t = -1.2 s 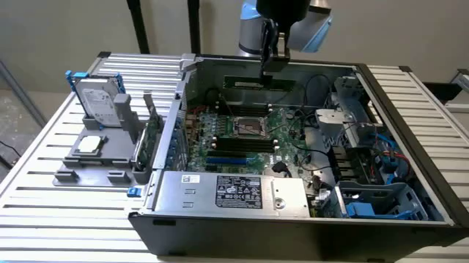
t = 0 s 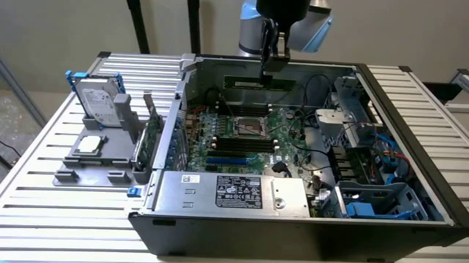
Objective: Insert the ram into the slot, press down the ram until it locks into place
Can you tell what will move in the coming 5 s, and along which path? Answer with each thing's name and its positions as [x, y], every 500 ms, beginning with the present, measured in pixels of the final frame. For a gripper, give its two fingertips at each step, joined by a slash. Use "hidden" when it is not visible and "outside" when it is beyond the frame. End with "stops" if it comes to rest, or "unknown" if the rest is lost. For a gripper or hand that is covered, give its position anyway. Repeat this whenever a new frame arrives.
green RAM stick: [259, 84] [257, 87] [256, 90] [255, 92] [254, 96] [253, 100] [252, 104] [251, 109] [251, 113] [251, 116] [251, 119]
gripper: [264, 81]/[265, 82] [264, 82]/[264, 83] [263, 85]/[263, 86] [260, 89]/[261, 90] [258, 93]/[258, 94] [257, 98]/[257, 98] [257, 102]/[257, 103] [256, 107]/[256, 108] [256, 111]/[256, 112] [256, 115]/[256, 116] [255, 118]/[255, 119]

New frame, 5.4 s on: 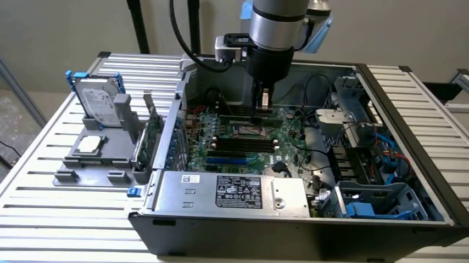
green RAM stick: [251, 122] [250, 125] [249, 128] [248, 132] [247, 135] [247, 137] stops
gripper: [255, 121]/[255, 122] [254, 124]/[254, 125] [253, 127]/[254, 128] [252, 130]/[252, 131] [251, 133]/[251, 134] [251, 136]/[251, 137] [250, 138]/[250, 139] stops

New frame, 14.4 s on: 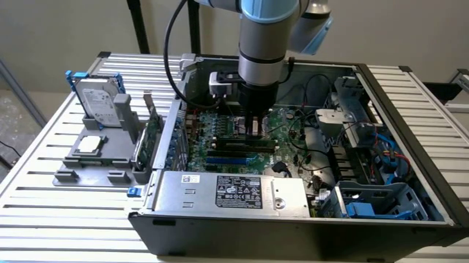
gripper: [249, 144]/[249, 145] [248, 144]/[248, 145] [248, 144]/[248, 145] [248, 142]/[248, 146] [249, 138]/[249, 141] [250, 133]/[250, 136] stops

